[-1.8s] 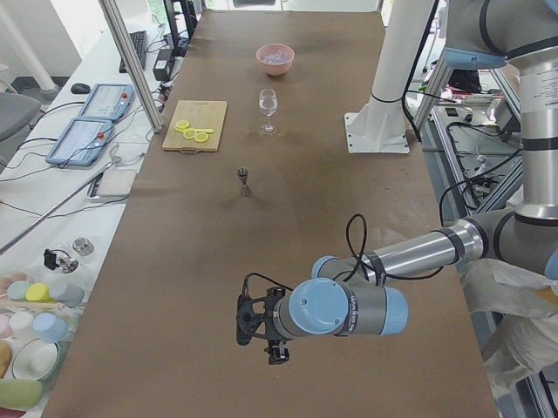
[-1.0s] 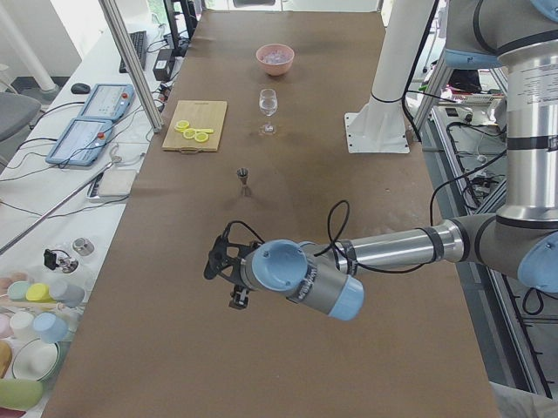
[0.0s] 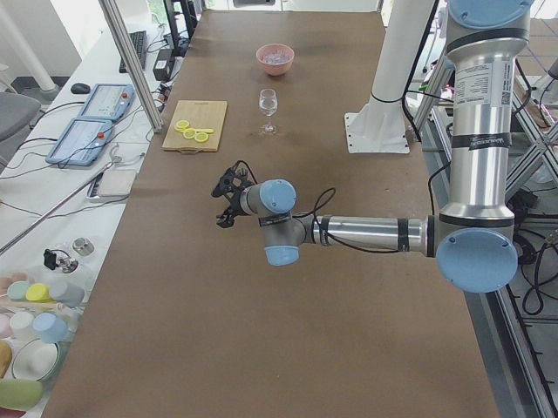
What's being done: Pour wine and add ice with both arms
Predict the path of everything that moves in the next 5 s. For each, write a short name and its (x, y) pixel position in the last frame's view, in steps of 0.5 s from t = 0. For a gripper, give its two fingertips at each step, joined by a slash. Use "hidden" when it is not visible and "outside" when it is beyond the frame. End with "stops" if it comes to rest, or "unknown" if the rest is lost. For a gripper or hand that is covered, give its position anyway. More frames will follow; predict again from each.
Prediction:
steel jigger: hidden (244, 182) (244, 182) (244, 182) (244, 182) (244, 182) (244, 182) (244, 180) (243, 177) (238, 167) (237, 153)
robot's left gripper: (220, 214)/(234, 192) (233, 200)/(247, 180) (243, 197)/(257, 179) (244, 190)/(257, 174) (242, 188)/(252, 174) (241, 192)/(251, 177) (241, 193)/(251, 178) (240, 192)/(250, 178) (241, 185)/(247, 177) (235, 170)/(238, 166) (232, 160)/(235, 156)

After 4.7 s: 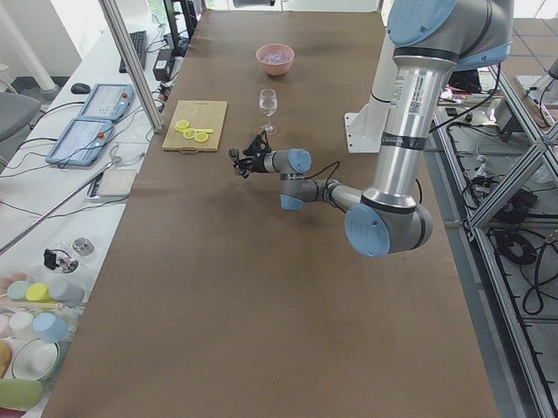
steel jigger: (235, 162) (238, 149) (241, 136) (244, 126) (246, 116) (249, 107) (252, 99) (253, 95) (252, 93) stops
robot's left gripper: (234, 166)/(236, 162) (232, 155)/(235, 151) (236, 140)/(240, 138) (239, 132)/(243, 130) (242, 121)/(246, 119) (247, 109)/(251, 108) (247, 100)/(251, 101) (253, 97)/(256, 98) (251, 94)/(255, 96) (248, 90)/(251, 94) (244, 89)/(247, 93)
robot's right gripper: (271, 9)/(265, 3) (270, 8)/(264, 2) (270, 7)/(264, 1) (270, 5)/outside (272, 3)/outside (277, 1)/outside stops

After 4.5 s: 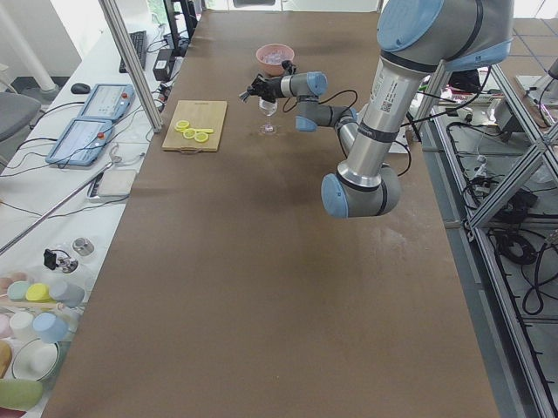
steel jigger: (252, 91) (250, 90) (248, 90) (247, 89) (247, 88) (245, 91) (243, 96) (223, 148) (201, 202) (195, 221) (194, 229)
robot's left gripper: (248, 90)/(250, 93) (244, 89)/(246, 93) (243, 89)/(245, 93) (242, 88)/(244, 93) (242, 87)/(243, 92) (242, 82)/(244, 86) (238, 100)/(241, 103) (219, 140)/(221, 139) (201, 202)/(203, 198) (192, 238)/(194, 233) (191, 242)/(192, 237)

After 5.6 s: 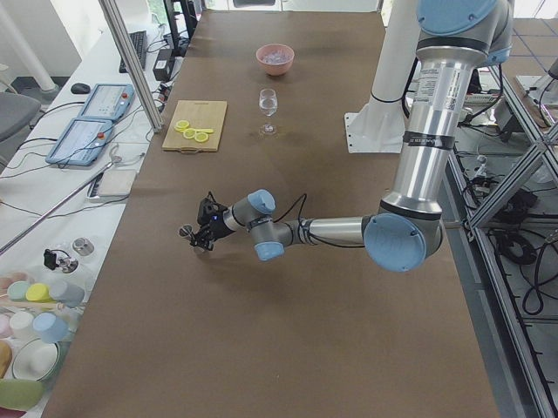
clear ice cube: (278, 58) (278, 58) (278, 58) (278, 58) (278, 58) (278, 58) (278, 58) (278, 59) (274, 61) (271, 63) (268, 67)
robot's left gripper: (192, 245)/(193, 240) (198, 253)/(204, 232) (221, 261)/(227, 238) (212, 263)/(217, 236) (197, 280)/(205, 252) (191, 280)/(199, 252) (189, 278)/(197, 250) stops
robot's right gripper: (272, 2)/outside (272, 2)/outside (270, 3)/outside (263, 16)/(260, 8) (268, 40)/(265, 31) (274, 54)/(272, 46) (276, 59)/(274, 51) (278, 62)/(275, 55) (276, 62)/(275, 59) (273, 58)/(273, 56) (267, 70)/(267, 68)

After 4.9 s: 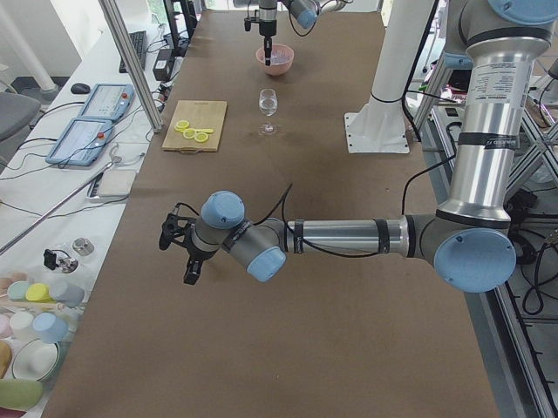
clear ice cube: (268, 65) (270, 80) (269, 86) (267, 90) (268, 99) (269, 109) stops
robot's left gripper: (187, 278)/(195, 249) (187, 278)/(195, 249) (187, 277)/(195, 248) (187, 276)/(195, 247) (186, 276)/(194, 247) (187, 276)/(194, 247) (188, 278)/(195, 249) (180, 272)/(187, 242) (202, 285)/(213, 255) (222, 305)/(231, 274) (227, 298)/(234, 266)
robot's right gripper: (267, 68)/(267, 66) (269, 83)/(270, 81) (269, 86)/(269, 84) (266, 89)/(267, 87) (261, 84)/(264, 77) (256, 59)/(257, 52) (254, 26)/(252, 18) (262, 3)/outside outside stops

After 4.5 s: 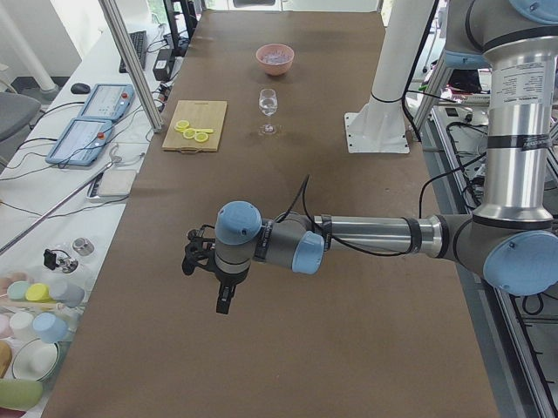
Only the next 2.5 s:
robot's left gripper: (223, 307)/(232, 275) (227, 297)/(235, 265) (236, 293)/(241, 261) (232, 289)/(239, 257) stops

